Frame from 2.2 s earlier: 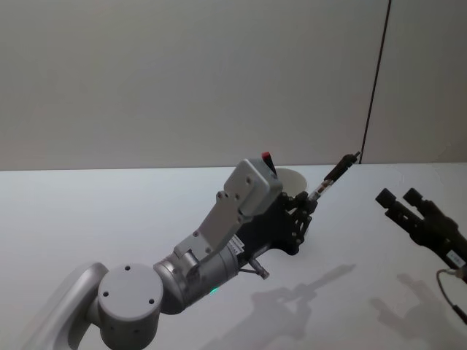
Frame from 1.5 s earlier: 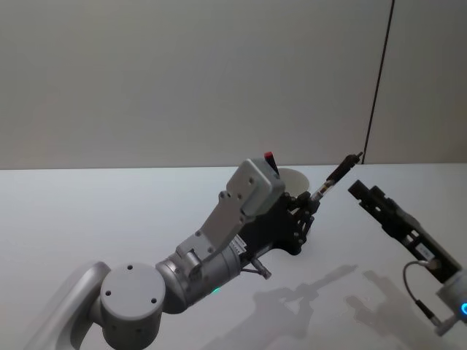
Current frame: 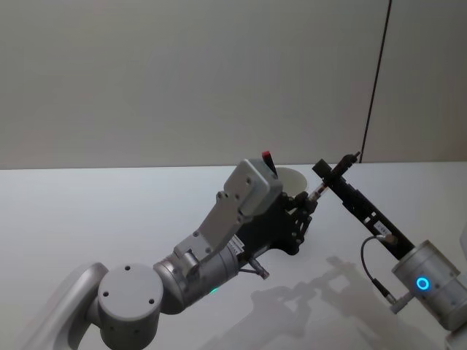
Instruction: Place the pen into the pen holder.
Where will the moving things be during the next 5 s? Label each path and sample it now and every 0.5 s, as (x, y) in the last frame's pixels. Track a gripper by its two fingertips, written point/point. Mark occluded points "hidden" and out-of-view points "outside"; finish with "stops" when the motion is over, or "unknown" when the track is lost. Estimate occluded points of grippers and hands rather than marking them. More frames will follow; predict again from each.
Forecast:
black ballpoint pen: (325, 187) (325, 187) (325, 187) (327, 187) (329, 187) (332, 185) (339, 176) (355, 158) (354, 141) (350, 130) (341, 131)
robot's left gripper: (304, 199)/(310, 205) (304, 199)/(310, 205) (304, 199)/(310, 205) (304, 199)/(310, 205) (298, 189)/(320, 212) (290, 182)/(328, 221) stops
robot's right gripper: (318, 166)/(334, 176) (321, 166)/(332, 172) (329, 169)/(332, 170) (331, 169)/(333, 170) (331, 169)/(333, 170) (331, 168)/(334, 169) (341, 157)/(345, 156) (355, 138)/(360, 137) (357, 119)/(362, 118) (349, 110)/(354, 109) (338, 113)/(342, 110)

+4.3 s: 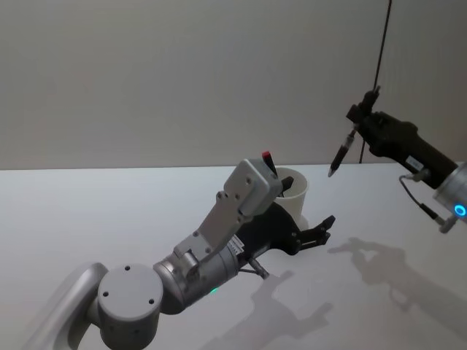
black ballpoint pen: (354, 131) (345, 130) (337, 131) (334, 130) (326, 137) (312, 162) (298, 187) (285, 190) stops
robot's right gripper: (354, 112)/(358, 110) (343, 112)/(347, 109) (333, 113)/(337, 111) (330, 113)/(333, 110) (321, 116)/(325, 114) (308, 122)/(311, 120) (298, 132)/(301, 130) (290, 138)/(303, 130) (293, 135)/(314, 121) (305, 128)/(328, 115) (330, 130)/(354, 117)

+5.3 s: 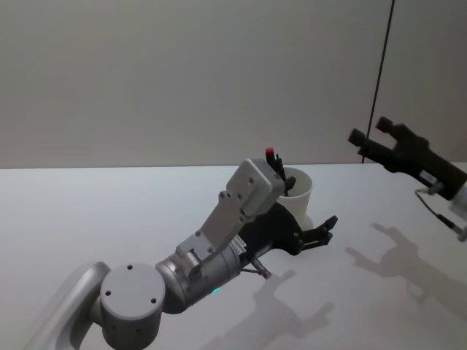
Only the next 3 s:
robot's left gripper: (289, 182)/(328, 221) (289, 182)/(328, 221) (289, 182)/(328, 221) (289, 182)/(328, 221) (268, 178)/(309, 213) (225, 171)/(269, 199) (193, 168)/(239, 192)
robot's right gripper: (349, 136)/(376, 123) (380, 150)/(411, 139) (392, 169)/(425, 159) (393, 178)/(427, 169) (381, 188)/(419, 178) (365, 203)/(409, 190) (358, 208)/(407, 193)

